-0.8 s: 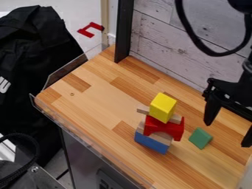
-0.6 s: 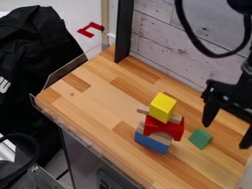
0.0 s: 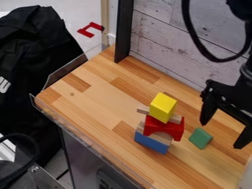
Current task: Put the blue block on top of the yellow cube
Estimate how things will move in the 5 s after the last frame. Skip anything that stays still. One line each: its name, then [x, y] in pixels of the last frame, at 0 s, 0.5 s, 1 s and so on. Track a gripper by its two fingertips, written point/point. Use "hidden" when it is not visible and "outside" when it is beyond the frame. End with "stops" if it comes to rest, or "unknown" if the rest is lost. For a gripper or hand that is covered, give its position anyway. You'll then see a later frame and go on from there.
green triangular block: [200, 138] [200, 138] [200, 138] [200, 138] [200, 138] [207, 131] [213, 123] [219, 113] [193, 103] [164, 100] [166, 99]
black robot gripper: [203, 124]/[237, 147] [200, 124]/[230, 145] [195, 119]/[222, 138] [193, 126]/[221, 144] [187, 131]/[213, 148] [194, 125]/[218, 140] [202, 118]/[223, 131] [207, 109]/[230, 122] [179, 99]/[206, 114] [151, 97]/[175, 108] [154, 96]/[177, 107]

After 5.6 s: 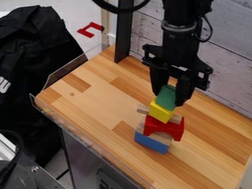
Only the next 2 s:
black robot gripper: [157, 95]/[179, 105] [155, 93]/[177, 104] [155, 91]/[180, 103] [154, 78]/[185, 91] [170, 63]/[208, 80]

